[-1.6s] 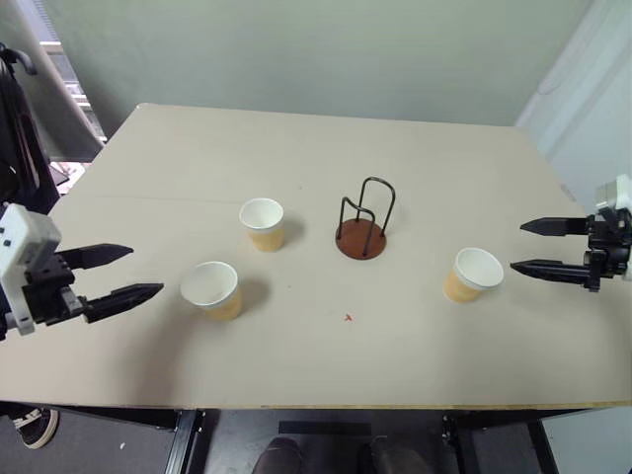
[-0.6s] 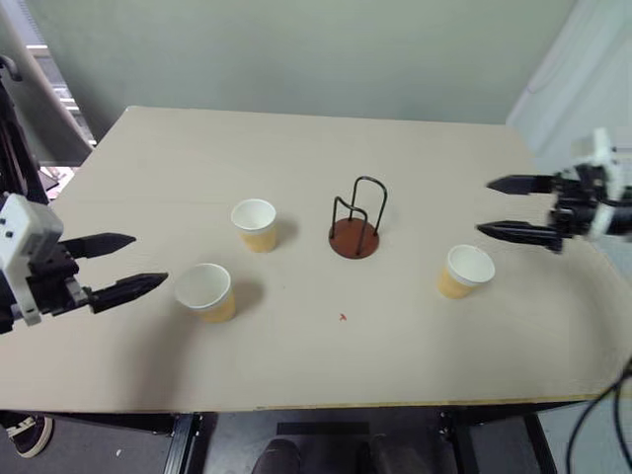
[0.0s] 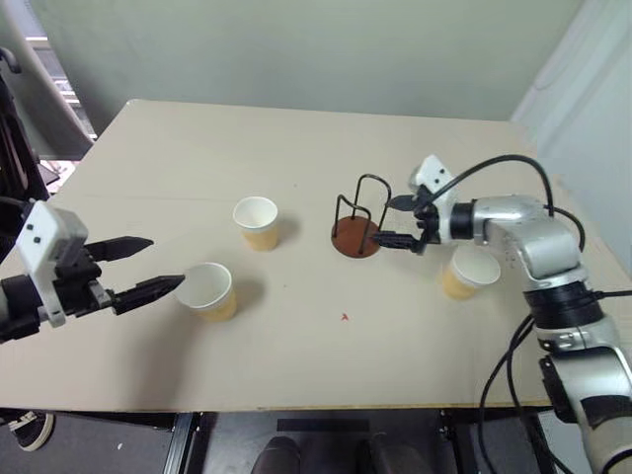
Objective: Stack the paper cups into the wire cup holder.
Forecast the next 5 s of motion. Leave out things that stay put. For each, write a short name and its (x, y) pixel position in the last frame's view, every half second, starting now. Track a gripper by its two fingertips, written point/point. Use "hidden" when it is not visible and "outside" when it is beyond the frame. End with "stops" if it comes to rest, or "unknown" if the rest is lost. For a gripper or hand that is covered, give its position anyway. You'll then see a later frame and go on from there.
wire cup holder with wooden base: (360, 224) (358, 234) (357, 243) (346, 308) (344, 312) (349, 308) stops
yellow paper cup: (472, 274) (472, 274) (472, 274) hidden hidden (472, 274) (472, 274) (470, 271) (452, 243) (404, 225) (370, 259)
left gripper: (154, 242)/(186, 276) (154, 241)/(186, 276) (154, 240)/(187, 275) (195, 256)/(215, 301) (239, 288)/(241, 345) (239, 294)/(240, 351) (242, 282)/(241, 341) (246, 282)/(247, 341) (246, 281)/(248, 339) (246, 279)/(250, 336) (233, 261)/(239, 321)
right gripper: (386, 203)/(369, 237) (373, 219)/(363, 239) (359, 235)/(357, 242) (356, 305)/(357, 315) (353, 311)/(356, 325) (380, 287)/(387, 313) (456, 238)/(464, 284) (461, 264)/(462, 294) (456, 245)/(448, 265) (424, 227)/(413, 247) (387, 260)/(380, 281)

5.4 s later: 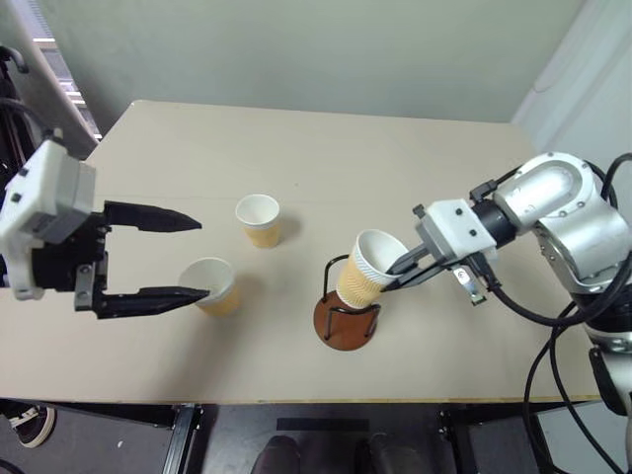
yellow paper cup: (372, 269) (350, 298) stops
yellow paper cup: (260, 222) (260, 222) (260, 222) (260, 222) (263, 224) (296, 209) (349, 231) (364, 258) (362, 279) (357, 289) (357, 289)
left gripper: (202, 226)/(210, 292) (192, 225)/(200, 291) (239, 192)/(256, 237) (264, 221)/(273, 261) (268, 220)/(275, 246) (300, 205)/(304, 213) (347, 230)/(351, 242) (366, 262)/(367, 273) (362, 266)/(356, 285) (315, 219)/(306, 269) (238, 270)/(242, 312)
right gripper: (386, 272)/(380, 291) (360, 265)/(384, 310) (490, 197)/(494, 258) (505, 190)/(503, 264) (504, 194)/(502, 266) (508, 191)/(510, 267) (504, 190)/(505, 264) (498, 192)/(496, 267) (495, 194)/(493, 267) (486, 196)/(487, 268) (469, 199)/(476, 268)

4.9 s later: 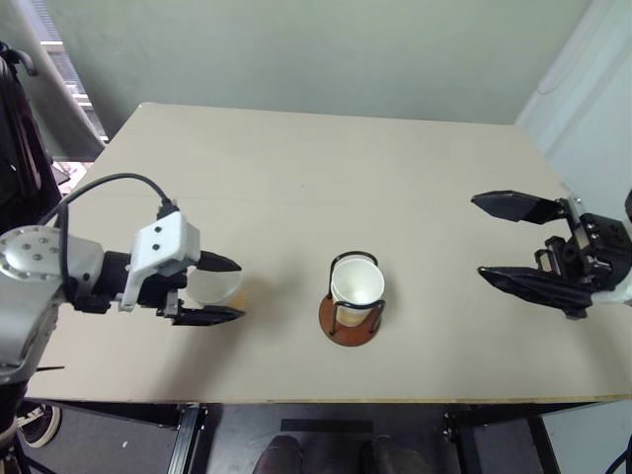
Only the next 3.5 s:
yellow paper cup: (211, 289) (211, 289) (242, 257) (292, 242) (320, 254) (349, 266) (354, 276) (353, 282)
left gripper: (242, 269)/(245, 313) (221, 274)/(232, 310) (249, 254)/(257, 271) (296, 245)/(301, 257) (324, 257)/(325, 272) (352, 268)/(349, 286) (309, 241)/(315, 274) (234, 229)/(251, 273)
right gripper: (470, 199)/(477, 270) (467, 196)/(473, 264) (466, 194)/(471, 262) (463, 196)/(465, 265) (464, 199)/(463, 267) (466, 202)/(462, 269) (469, 206)/(465, 269) (473, 212)/(468, 267)

